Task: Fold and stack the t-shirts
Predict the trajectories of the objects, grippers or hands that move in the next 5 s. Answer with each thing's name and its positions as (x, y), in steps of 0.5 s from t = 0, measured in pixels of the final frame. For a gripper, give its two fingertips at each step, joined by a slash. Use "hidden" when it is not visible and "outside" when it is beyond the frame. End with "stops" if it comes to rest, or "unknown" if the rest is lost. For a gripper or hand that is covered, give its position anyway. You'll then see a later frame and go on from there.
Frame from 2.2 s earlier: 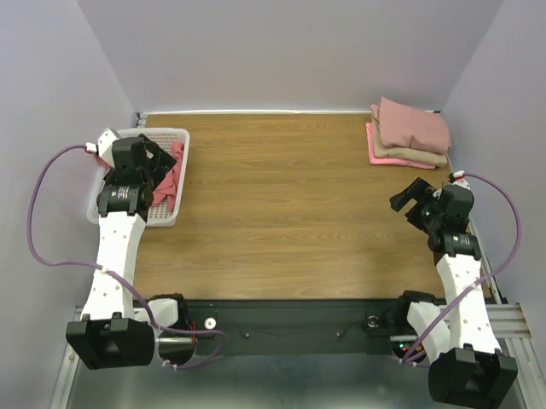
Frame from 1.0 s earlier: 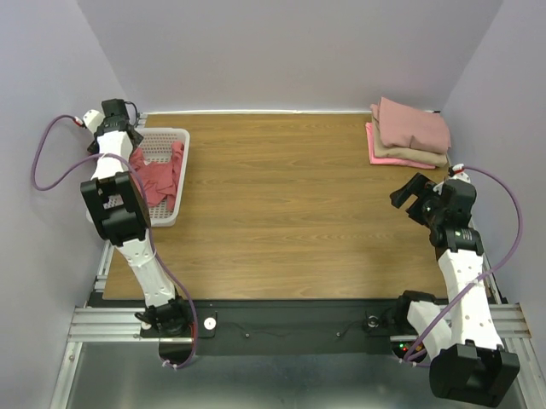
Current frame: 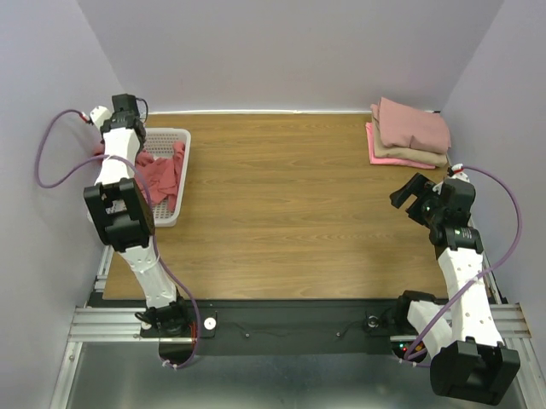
coral red t-shirt: (147, 174) (143, 145) (145, 113) (257, 117) (311, 186) (310, 228) stops
left gripper: (136, 152)/(131, 153) (138, 94)/(133, 97) (139, 40)/(136, 45) (230, 48)/(228, 53) (253, 128)/(242, 138) (248, 201)/(228, 214) (258, 222)/(245, 235) (254, 206)/(252, 221) (252, 203)/(254, 217) (252, 203)/(256, 216) (252, 208)/(256, 217)
right gripper: (392, 201)/(409, 215) (392, 201)/(409, 215) (392, 201)/(409, 215) (393, 201)/(409, 215) (387, 204)/(404, 217) (366, 225)/(387, 236) (347, 255)/(370, 264) (349, 259)/(373, 270) (349, 262)/(373, 273) stops

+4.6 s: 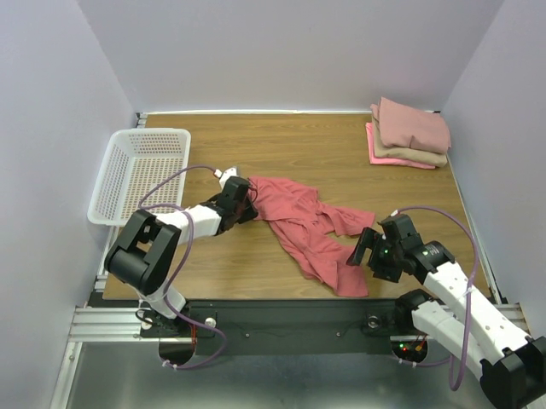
coral red t-shirt: (310, 228) (310, 228) (310, 228) (307, 229) (299, 232) (293, 233) (290, 231) (284, 226) (279, 208) (259, 177) (273, 172)
left gripper: (252, 204)/(256, 216) (252, 209)/(255, 218) (250, 212)/(253, 218) (242, 209)/(243, 213) (223, 213)/(222, 218) (211, 222)/(210, 226) (208, 215)/(207, 220) (200, 197)/(200, 202) (184, 169)/(184, 174) (130, 138)/(133, 142) (139, 108)/(142, 112)
right gripper: (350, 263)/(375, 274) (350, 263)/(375, 274) (350, 263)/(375, 274) (347, 267)/(372, 275) (347, 266)/(368, 272) (345, 241)/(361, 249) (340, 204)/(353, 213) (349, 183)/(355, 190) (366, 147)/(367, 152) (428, 101)/(429, 107) (436, 73)/(435, 79)

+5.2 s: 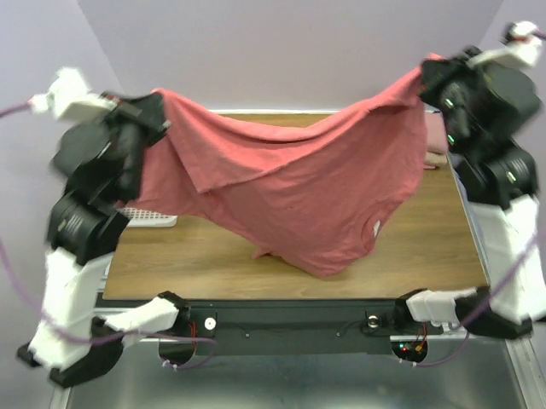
coral red t-shirt: (288, 175) (286, 109) (284, 159) (281, 193) (279, 202) (279, 202) (285, 202) (308, 200) (307, 199) (301, 194) (300, 193)
left gripper: (160, 93)/(162, 97) (194, 44)/(193, 49) (202, 152)/(199, 156) (219, 197)/(205, 206) (242, 186)/(221, 198) (257, 172)/(237, 183) (265, 166)/(242, 177) (268, 161)/(238, 174) (262, 161)/(228, 177) (255, 150)/(222, 163) (243, 196)/(219, 211)
right gripper: (423, 63)/(422, 69) (394, 36)/(392, 43) (381, 158)/(382, 165) (370, 213)/(382, 222) (346, 196)/(365, 205) (325, 167)/(344, 173) (331, 167)/(349, 173) (356, 165)/(375, 175) (355, 167)/(375, 176) (353, 169)/(374, 179) (364, 195)/(383, 207)

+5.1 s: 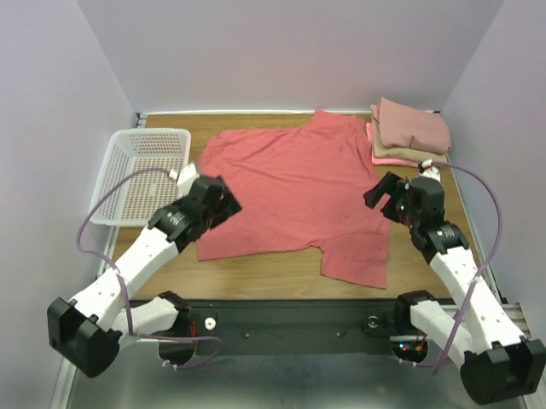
coral red t-shirt: (300, 193) (300, 193) (300, 193) (300, 193) (300, 193) (300, 193) (300, 193) (299, 192) (299, 191) (295, 183) (295, 173)
left gripper: (240, 208)/(218, 223) (220, 244)/(195, 271) (215, 241)/(195, 269) (214, 244)/(198, 265) (212, 247)/(201, 261) (211, 249)/(203, 258) (211, 249)/(203, 258) (210, 250)/(203, 259) (213, 252)/(208, 257) (212, 224)/(208, 228) (207, 206)/(202, 211)
right gripper: (367, 202)/(385, 214) (368, 215)/(385, 227) (371, 214)/(386, 226) (370, 222)/(386, 233) (368, 234)/(387, 247) (364, 258)/(387, 277) (369, 270)/(380, 280) (373, 265)/(377, 270) (374, 250)/(378, 254) (365, 205)/(369, 209) (357, 176)/(361, 181)

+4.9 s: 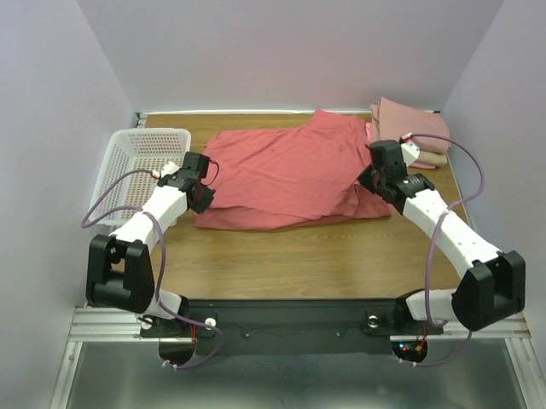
left gripper: (207, 207)/(203, 212) (204, 201)/(199, 206) (206, 194)/(199, 203) (221, 178)/(202, 203) (242, 183)/(210, 214) (242, 191)/(209, 222) (243, 194)/(210, 224) (242, 196)/(209, 225) (242, 196)/(209, 225) (239, 195)/(205, 224) (240, 193)/(206, 221)
right gripper: (358, 178)/(362, 183) (354, 169)/(358, 174) (351, 165)/(356, 171) (340, 161)/(357, 174) (333, 174)/(354, 185) (330, 179)/(352, 190) (327, 176)/(350, 187) (327, 176)/(350, 187) (320, 167)/(341, 177) (310, 158)/(332, 166) (324, 170)/(342, 177)

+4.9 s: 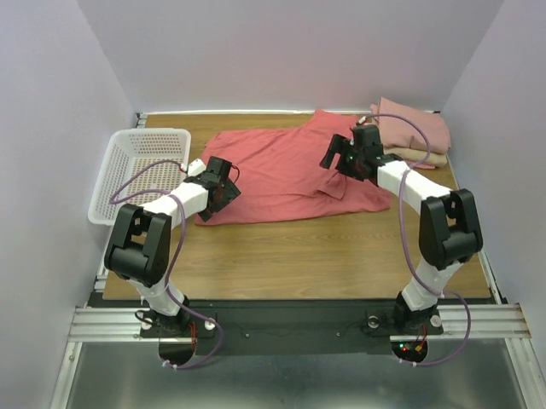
left gripper: (240, 193)/(206, 221) (240, 195)/(206, 222) (240, 195)/(205, 222) (239, 195)/(205, 222) (238, 195)/(204, 222) (238, 193)/(203, 220) (237, 192)/(203, 219) (237, 192)/(202, 219) (238, 193)/(203, 221) (239, 191)/(204, 217) (246, 184)/(211, 206)
right gripper: (322, 166)/(341, 174) (333, 184)/(346, 191) (338, 185)/(342, 189) (330, 168)/(335, 172) (313, 160)/(323, 167) (301, 155)/(319, 163) (304, 164)/(326, 171) (304, 169)/(326, 176) (296, 167)/(319, 175) (300, 167)/(322, 173) (326, 179)/(348, 187)

